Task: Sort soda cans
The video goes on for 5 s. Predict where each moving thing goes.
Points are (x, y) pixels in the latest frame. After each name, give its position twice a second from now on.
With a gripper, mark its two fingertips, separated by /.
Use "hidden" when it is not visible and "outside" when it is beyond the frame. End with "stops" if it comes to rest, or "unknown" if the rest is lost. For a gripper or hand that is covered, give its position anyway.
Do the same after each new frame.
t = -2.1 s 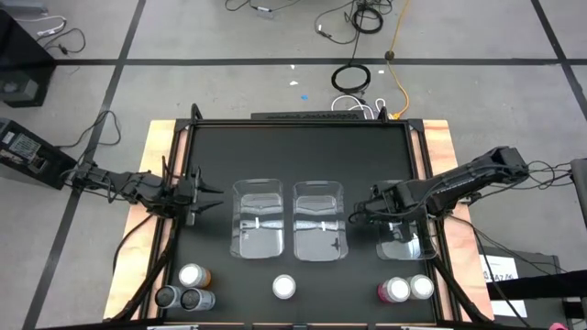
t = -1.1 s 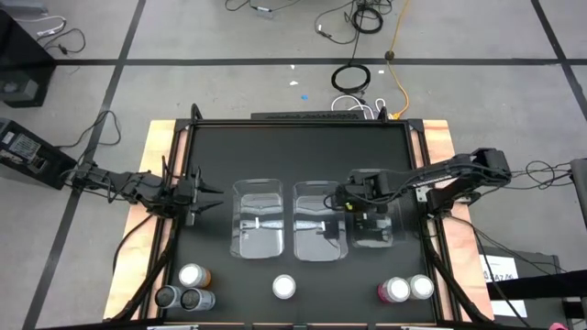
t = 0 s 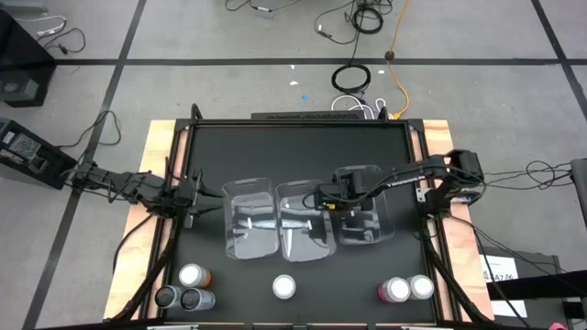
right gripper: (335, 203)/(338, 205) (333, 210)/(337, 212) (329, 208)/(339, 213) (344, 204)/(353, 216) (365, 201)/(370, 219) (384, 208)/(397, 234) (389, 204)/(404, 233) (391, 205)/(406, 234) (391, 207)/(407, 234) (392, 208)/(407, 235) (395, 217)/(415, 243)

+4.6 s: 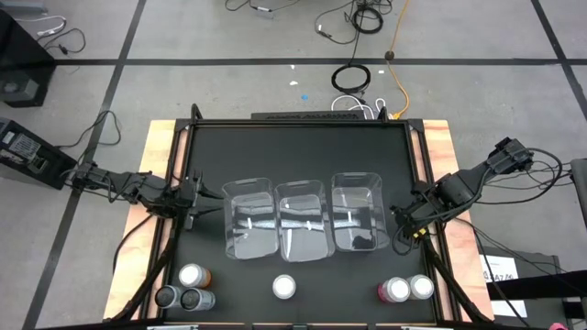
right gripper: (392, 208)/(407, 235) (396, 219)/(417, 245) (401, 229)/(428, 254) (406, 242)/(434, 266) (412, 259)/(436, 280) (416, 273)/(436, 292) (411, 278)/(433, 293) (409, 281)/(431, 295) (411, 280)/(433, 294) (418, 275)/(440, 290) (425, 270)/(447, 286)

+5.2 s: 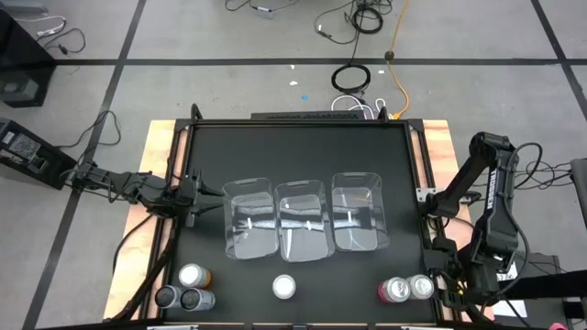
orange and white can: (418, 287) (418, 287) (418, 287) (418, 287) (418, 287) (418, 287) (418, 287) (418, 287) (419, 283) (422, 264) (418, 237)
right gripper: (428, 268)/(449, 284) (428, 270)/(449, 286) (427, 266)/(449, 283) (427, 266)/(449, 283) (426, 270)/(447, 287) (417, 275)/(440, 290) (411, 279)/(434, 292) (410, 282)/(433, 291) (410, 280)/(432, 288) (415, 256)/(434, 271) (417, 226)/(428, 247)

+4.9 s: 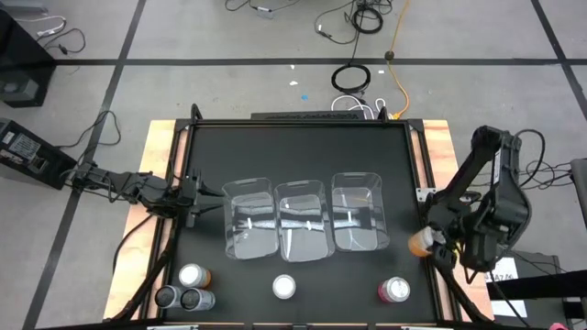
orange and white can: (425, 241) (392, 222) (368, 207) hidden hidden (363, 192) stops
right gripper: (423, 230)/(435, 251) (392, 211)/(400, 232) (366, 193)/(371, 214) (359, 184)/(362, 206) (359, 184)/(362, 206) (361, 182)/(365, 203) (361, 181)/(365, 202) (361, 181)/(365, 202) (360, 177)/(366, 205) (360, 175)/(366, 206) (358, 171)/(364, 201)

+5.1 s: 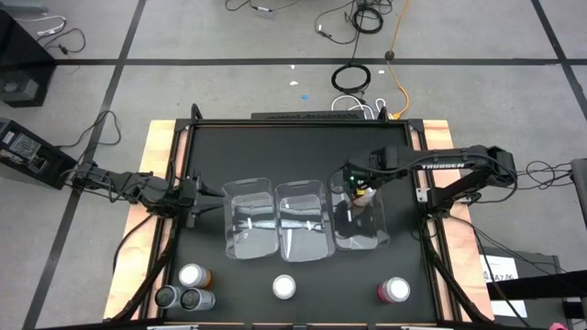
right gripper: (358, 170)/(363, 200) (364, 169)/(369, 204) (370, 168)/(375, 207) (374, 186)/(381, 226) (378, 204)/(388, 246) (370, 204)/(382, 243) (371, 205)/(383, 243) (384, 227)/(396, 269) (387, 254)/(399, 294) (386, 264)/(399, 297) (385, 275)/(398, 300)

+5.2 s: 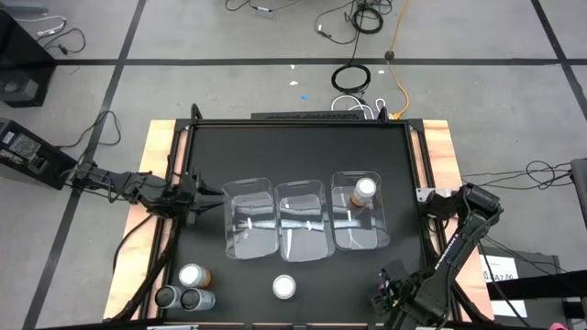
pink and white can: hidden (388, 283) (364, 250) (325, 210) (310, 204) stops
right gripper: (385, 280)/(398, 301) (383, 272)/(395, 293) (363, 239)/(373, 260) (324, 199)/(330, 220) (309, 193)/(313, 214) (305, 195)/(308, 216) (305, 193)/(308, 215) (305, 190)/(308, 217) (305, 187)/(308, 218) (307, 182)/(311, 213) (308, 179)/(313, 210)

